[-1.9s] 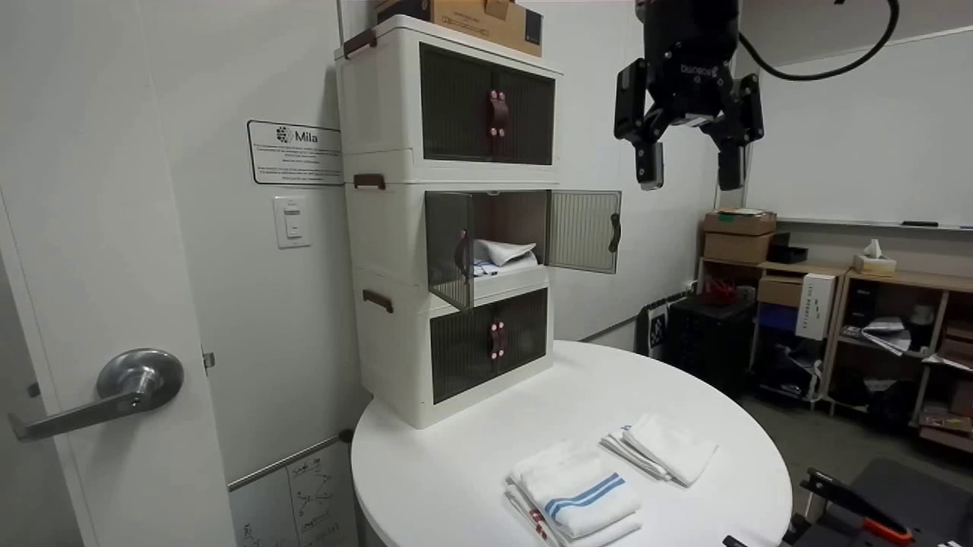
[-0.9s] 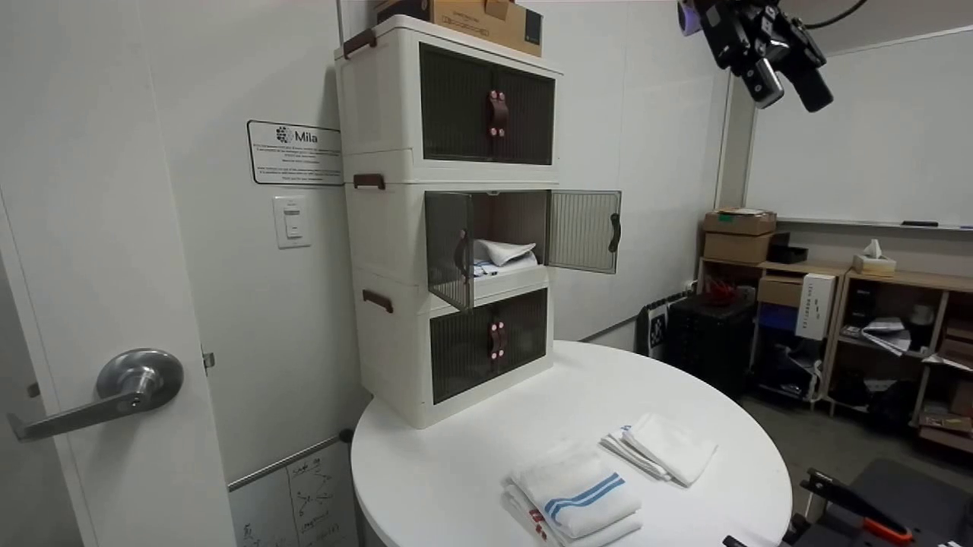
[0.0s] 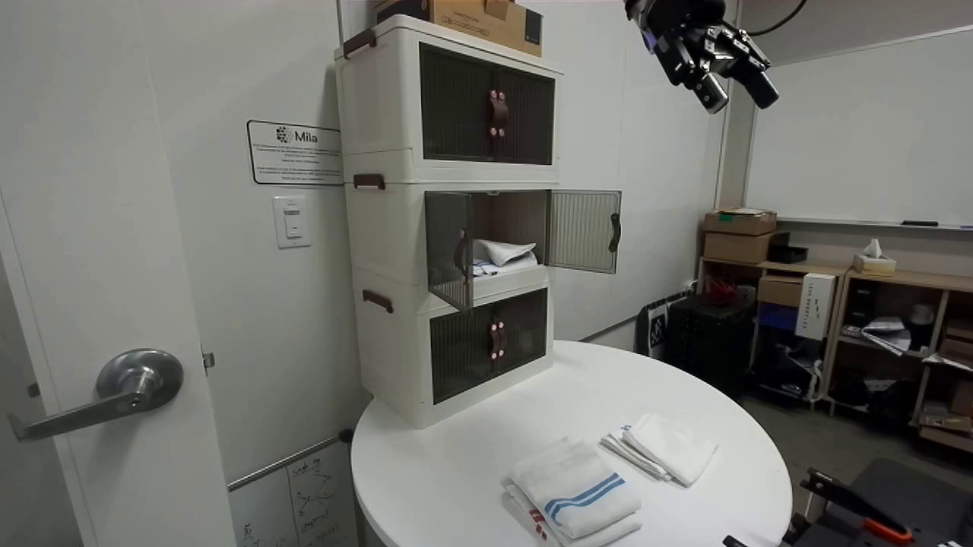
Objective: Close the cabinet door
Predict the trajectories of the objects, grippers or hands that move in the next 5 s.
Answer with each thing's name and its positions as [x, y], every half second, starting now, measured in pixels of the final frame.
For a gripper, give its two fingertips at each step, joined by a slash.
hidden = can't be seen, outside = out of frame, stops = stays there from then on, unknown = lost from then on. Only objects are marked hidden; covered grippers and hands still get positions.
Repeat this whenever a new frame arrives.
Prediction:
gripper: [771, 106]/[723, 113] [718, 124]/[670, 137] [714, 134]/[670, 141] [688, 158]/[655, 165] [666, 166]/[638, 172] [662, 180]/[641, 181] [662, 183]/[642, 183] [659, 198]/[650, 204] [632, 190]/[629, 201] [586, 189]/[583, 197] [599, 183]/[595, 190]

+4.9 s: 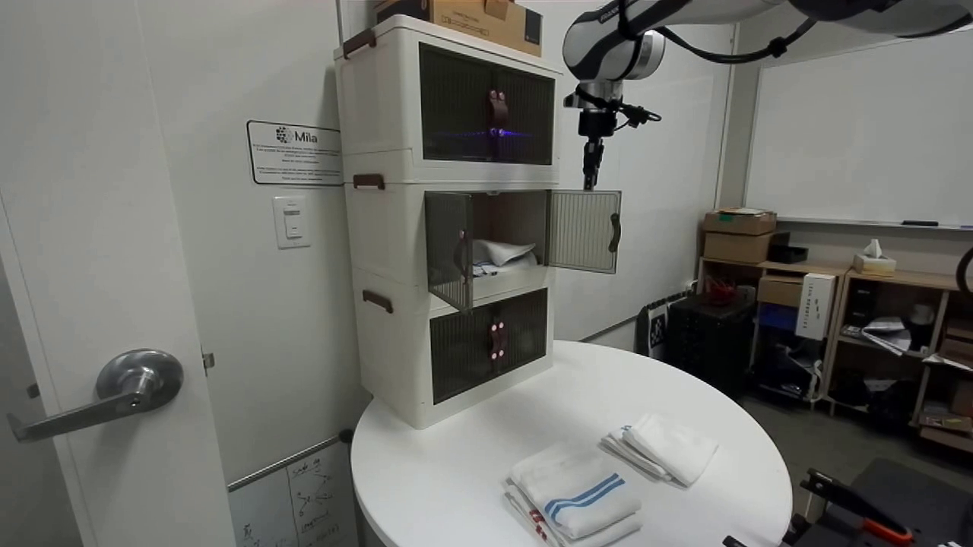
translucent ribbed cabinet door with brown handle: [584, 231] [584, 231] [575, 232] [566, 233] [555, 234] [547, 234] [544, 234] [532, 232] [528, 231] stops
gripper: [592, 185]/[588, 193] [637, 179]/[631, 185] [613, 199]/[605, 207] [586, 200]/[577, 208] [562, 201]/[553, 208] [555, 202]/[546, 208] [550, 208]/[540, 214] [539, 215]/[532, 222] [542, 213]/[527, 223] [546, 218]/[520, 224] [541, 220]/[516, 227]

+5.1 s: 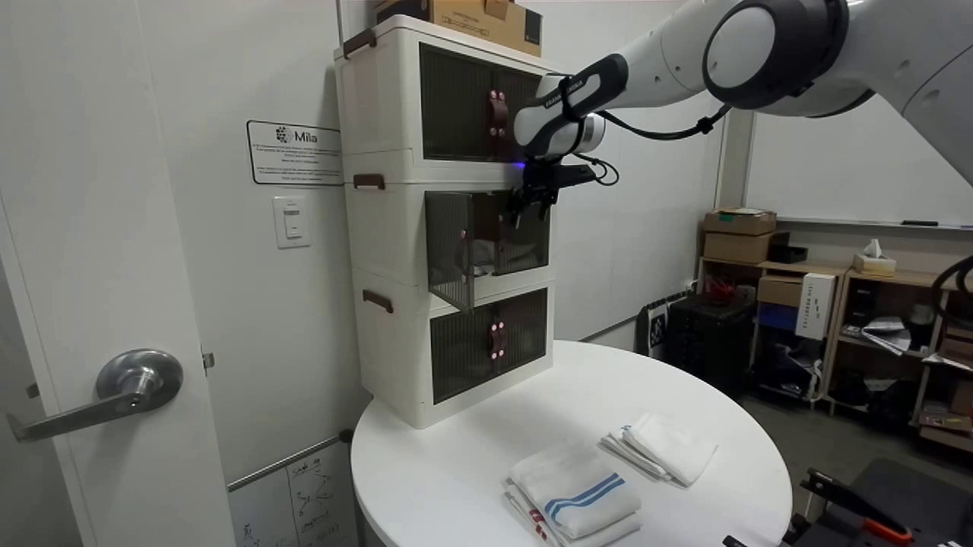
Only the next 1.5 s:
gripper: [541, 219]/[516, 226] [543, 210]/[518, 214] [567, 195]/[533, 194] [567, 210]/[528, 210]

